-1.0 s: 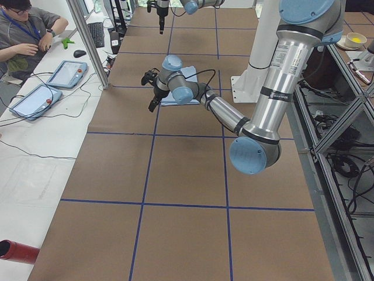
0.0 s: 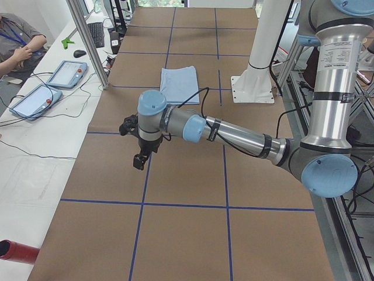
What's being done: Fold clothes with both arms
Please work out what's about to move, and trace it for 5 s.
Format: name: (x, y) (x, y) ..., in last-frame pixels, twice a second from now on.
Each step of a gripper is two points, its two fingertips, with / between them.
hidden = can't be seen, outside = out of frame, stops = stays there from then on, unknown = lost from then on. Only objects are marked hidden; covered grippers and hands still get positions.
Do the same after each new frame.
robot's left gripper: (141, 168)/(154, 153) (153, 193)/(163, 173) (162, 198)/(170, 178) (162, 196)/(170, 175) (163, 197)/(171, 177) (165, 200)/(172, 180) (173, 211)/(179, 190) (171, 205)/(177, 184) stops
robot's right gripper: (183, 5)/outside (191, 5)/outside (195, 5)/outside stops

